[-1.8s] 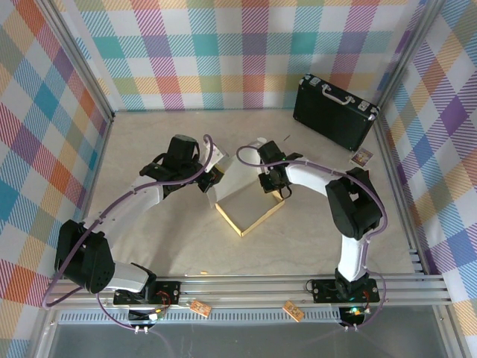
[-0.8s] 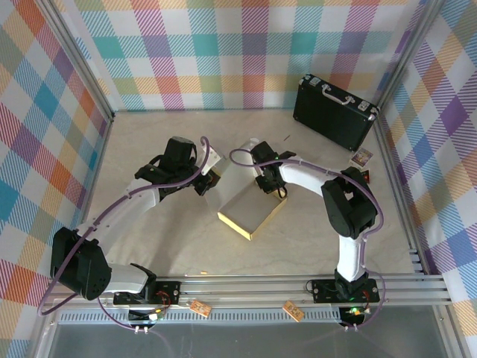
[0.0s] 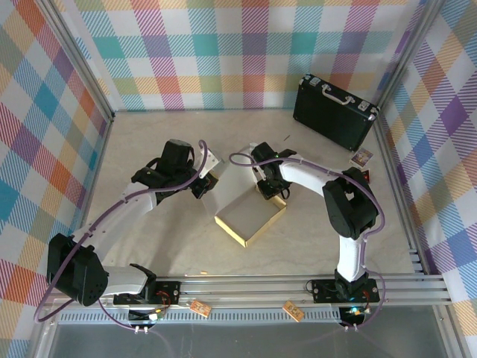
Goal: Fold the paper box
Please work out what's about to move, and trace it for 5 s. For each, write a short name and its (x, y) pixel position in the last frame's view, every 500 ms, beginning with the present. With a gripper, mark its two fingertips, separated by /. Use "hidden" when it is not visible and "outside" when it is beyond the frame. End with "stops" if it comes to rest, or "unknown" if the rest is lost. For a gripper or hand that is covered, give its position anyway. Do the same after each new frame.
robot's left gripper: (217, 179)/(217, 179) (216, 182)/(216, 182) (216, 182)/(217, 182) (218, 179)/(219, 180) (220, 177)/(220, 177) (221, 172)/(221, 173) (223, 174)/(223, 175) (227, 176)/(228, 176) (228, 176)/(228, 177) (209, 148)/(225, 167) (152, 161)/(173, 160)
robot's right gripper: (268, 195)/(277, 189) (268, 200)/(274, 196) (268, 204)/(280, 197) (270, 207)/(284, 201) (270, 210)/(285, 205) (270, 212)/(283, 208) (267, 194)/(283, 190) (280, 188)/(296, 183) (272, 178)/(275, 176) (273, 174)/(273, 173) (273, 173)/(273, 173)

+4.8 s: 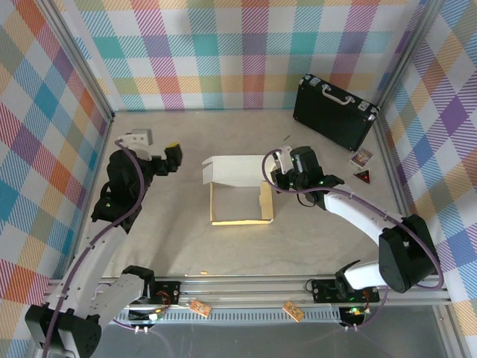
yellow and white paper box: (240, 189) (240, 189) (241, 192) (241, 195) (244, 197) (249, 202) (254, 206) (256, 208) (256, 206) (256, 203) (255, 200)
robot's left gripper: (146, 145)/(175, 145) (181, 166)/(193, 168) (201, 175)/(210, 180) (205, 175)/(213, 180) (204, 180)/(213, 185) (209, 186)/(218, 197) (220, 196)/(225, 209) (221, 197)/(226, 211) (223, 200)/(227, 214) (226, 200)/(229, 210) (227, 197)/(227, 197)

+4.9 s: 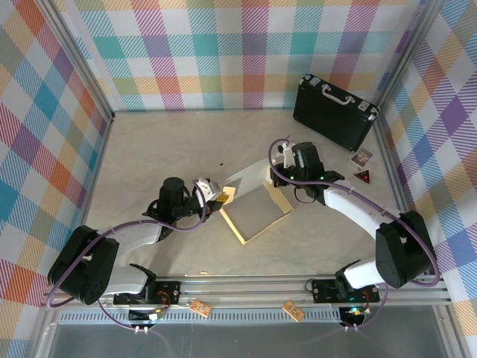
yellow and white paper box: (256, 201) (255, 199) (249, 195) (248, 201) (246, 205) (244, 206) (243, 207) (242, 207) (241, 208) (239, 208) (239, 205)
robot's left gripper: (227, 198)/(227, 198) (226, 197)/(226, 197) (219, 190)/(219, 190) (218, 192)/(218, 192) (217, 195)/(217, 195) (215, 197)/(215, 197) (217, 195)/(217, 195) (216, 195)/(216, 195) (214, 198)/(214, 198) (210, 200)/(210, 200) (209, 199)/(209, 199)
robot's right gripper: (270, 172)/(271, 172) (260, 176)/(276, 169) (293, 171)/(316, 164) (288, 183)/(304, 176) (273, 185)/(282, 171) (271, 194)/(277, 179) (278, 193)/(290, 181) (275, 196)/(285, 185) (267, 196)/(274, 183) (261, 199)/(264, 185) (260, 188)/(260, 188)

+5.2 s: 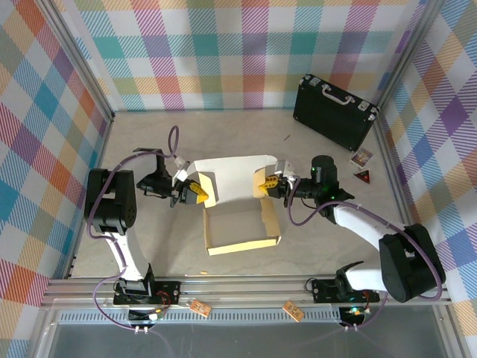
yellow and white paper box: (238, 204) (239, 200) (240, 197) (240, 197) (238, 200) (235, 200) (233, 195) (233, 192) (233, 193) (234, 194) (235, 196)
robot's left gripper: (208, 197)/(208, 197) (208, 195)/(208, 195) (209, 193)/(209, 193) (209, 191)/(209, 191) (207, 194)/(207, 194) (202, 192)/(202, 192) (197, 167)/(196, 178) (170, 136)/(173, 164) (192, 115)/(190, 147) (143, 42)/(176, 71) (132, 152)/(159, 147)
robot's right gripper: (260, 186)/(260, 186) (259, 182)/(259, 182) (255, 180)/(255, 180) (253, 178)/(254, 177) (254, 182)/(254, 181) (251, 182)/(251, 181) (253, 177)/(253, 176) (255, 178)/(255, 177) (255, 179)/(256, 178) (255, 179)/(256, 178) (255, 183)/(255, 182)

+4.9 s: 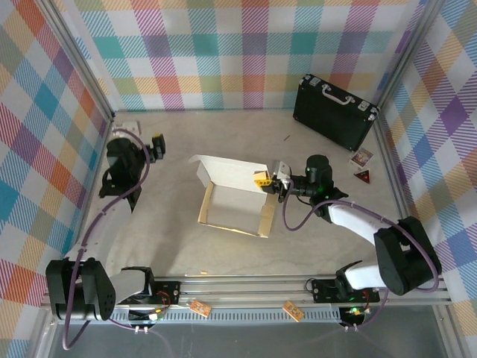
robot's left gripper: (126, 138)/(156, 135) (168, 173)/(185, 173) (184, 162)/(200, 170) (173, 127)/(194, 145) (215, 152)/(219, 176) (231, 165)/(231, 181) (233, 174)/(233, 174) (233, 176)/(233, 176) (234, 177)/(234, 178) (233, 180)/(233, 180) (233, 185)/(233, 185)
robot's right gripper: (256, 181)/(256, 180) (251, 183)/(251, 183) (253, 180)/(253, 179) (256, 177)/(257, 176) (256, 180)/(256, 178) (256, 181)/(257, 178) (257, 184)/(258, 175) (265, 185)/(274, 167) (283, 188)/(295, 188) (269, 202)/(278, 206) (266, 199)/(270, 201)

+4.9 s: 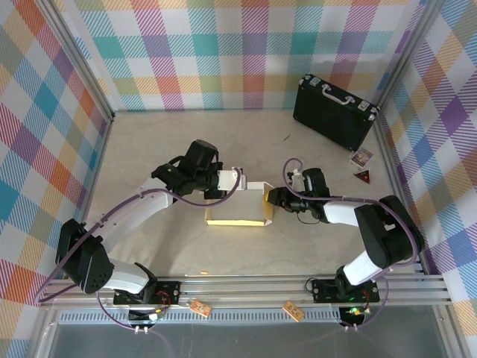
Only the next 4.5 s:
yellow and white paper box: (238, 203) (236, 205) (236, 204) (234, 205) (232, 203) (231, 202) (230, 201) (229, 200) (233, 198) (237, 196)
robot's right gripper: (266, 198)/(272, 201) (263, 197)/(267, 199) (263, 196)/(267, 198) (256, 196)/(261, 196) (253, 196)/(260, 195) (253, 198)/(259, 196) (250, 202)/(255, 199) (248, 202)/(258, 197) (251, 186)/(262, 183) (257, 178)/(267, 178)

